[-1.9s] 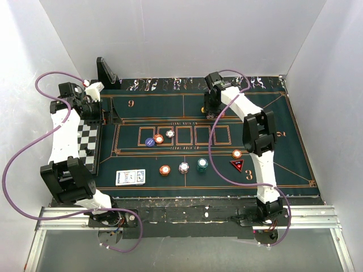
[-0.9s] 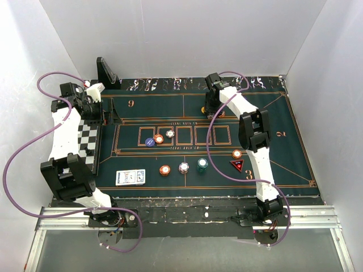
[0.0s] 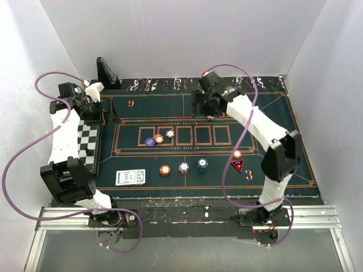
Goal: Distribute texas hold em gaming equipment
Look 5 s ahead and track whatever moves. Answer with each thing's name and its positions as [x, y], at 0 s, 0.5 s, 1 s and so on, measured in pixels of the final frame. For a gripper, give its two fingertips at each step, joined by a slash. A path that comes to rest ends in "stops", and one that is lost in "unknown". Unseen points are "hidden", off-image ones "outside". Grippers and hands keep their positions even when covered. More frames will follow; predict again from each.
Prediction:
white and blue poker chip stack: [184, 167] [184, 167] [184, 167] [185, 167] [185, 166] [193, 154] [220, 139] [246, 148] [248, 153] stops
right gripper: [194, 115]/[213, 116] [175, 163]/[192, 158] [174, 169]/[192, 161] [180, 169]/[191, 164] [181, 167]/[190, 163] [189, 154]/[198, 152] [216, 138]/[225, 138] [242, 145]/[251, 148] [242, 150]/[254, 153] [236, 145]/[251, 149] [222, 138]/[239, 143]

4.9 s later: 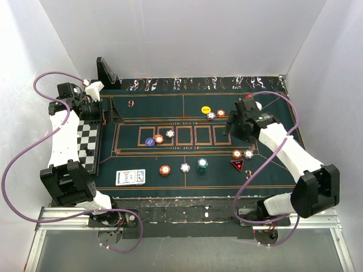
green poker chip stack: [202, 163] [202, 163] [202, 163] [202, 163] [202, 163] [198, 161] [184, 156] [171, 151] [167, 150] stops
right gripper: [226, 135]/[243, 141] [197, 158]/[215, 156] [194, 164]/[213, 161] [196, 165]/[210, 163] [197, 165]/[208, 163] [192, 162]/[203, 161] [179, 157]/[189, 155] [166, 152]/[176, 150] [165, 149]/[177, 146] [168, 146]/[182, 143] [171, 144]/[188, 140]

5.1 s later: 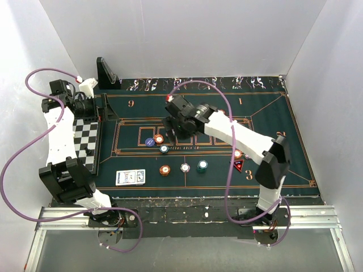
green poker chip stack: [202, 165] [202, 165] [202, 165] [202, 165] [202, 165] [202, 165] [206, 155] [213, 132] [220, 123] stops
right gripper: [171, 143]/[189, 139] [180, 153]/[198, 149] [189, 163]/[207, 159] [194, 167]/[210, 163] [196, 166]/[208, 163] [197, 165]/[207, 163] [202, 156]/[211, 154] [209, 131]/[218, 130] [216, 121]/[225, 122] [217, 120]/[230, 122] [215, 117]/[232, 120]

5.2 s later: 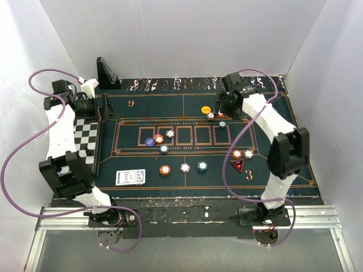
green poker chip stack: [202, 166] [202, 166] [202, 166] [202, 166] [202, 166] [202, 165] [220, 150] [251, 143] [260, 147] stops
left gripper: [120, 118]/[109, 100] [120, 118]/[108, 100] [120, 118]/[108, 100] [120, 118]/[108, 100] [120, 118]/[108, 100] [120, 118]/[108, 100] [120, 119]/[108, 101] [120, 120]/[109, 102] [120, 122]/[109, 104] [121, 124]/[110, 105] [130, 125]/[123, 108]
right gripper: [215, 115]/[233, 118] [197, 158]/[216, 155] [192, 168]/[212, 165] [193, 170]/[210, 166] [195, 169]/[209, 167] [197, 168]/[207, 165] [216, 151]/[225, 150] [247, 142]/[256, 145] [256, 144]/[265, 148] [253, 143]/[268, 151] [237, 134]/[254, 143]

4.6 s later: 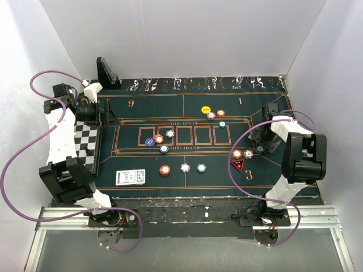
deck of playing cards: [130, 177] [130, 177] [130, 177] [130, 177] [130, 177] [130, 177] [130, 177] [130, 177] [132, 177] [133, 166] [147, 137]
left gripper: [121, 124]/[111, 105] [133, 126]/[127, 109] [140, 139]/[142, 122] [143, 162]/[154, 146] [131, 174]/[142, 156] [124, 183]/[132, 164] [122, 187]/[129, 167] [122, 188]/[128, 168] [123, 187]/[128, 169] [121, 175]/[128, 158] [134, 148]/[140, 130]
right gripper: [252, 142]/[269, 152] [232, 132]/[249, 140] [198, 147]/[202, 129] [200, 155]/[204, 137] [200, 155]/[204, 137] [200, 154]/[204, 137] [200, 154]/[204, 136] [199, 153]/[204, 136] [199, 152]/[203, 135] [196, 153]/[200, 135] [177, 143]/[183, 127]

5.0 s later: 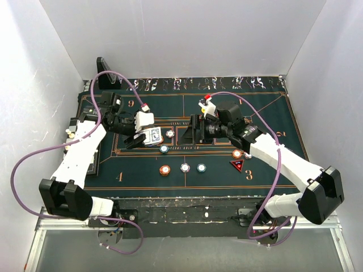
deck of playing cards: [147, 137] [154, 134] [157, 132] [159, 131] [158, 134] [160, 133] [159, 133] [157, 134] stops
left gripper: [133, 148]/[140, 130] [141, 145]/[147, 127] [143, 144]/[150, 125] [145, 143]/[152, 125] [145, 148]/[152, 127] [145, 154]/[152, 129] [145, 150]/[152, 129] [144, 149]/[152, 128] [143, 150]/[151, 128] [143, 152]/[151, 129] [143, 154]/[150, 130]
right gripper: [178, 143]/[184, 127] [164, 136]/[171, 122] [158, 133]/[165, 121] [157, 132]/[162, 124] [159, 133]/[162, 128] [161, 132]/[163, 128] [159, 132]/[161, 128] [157, 133]/[160, 128] stops

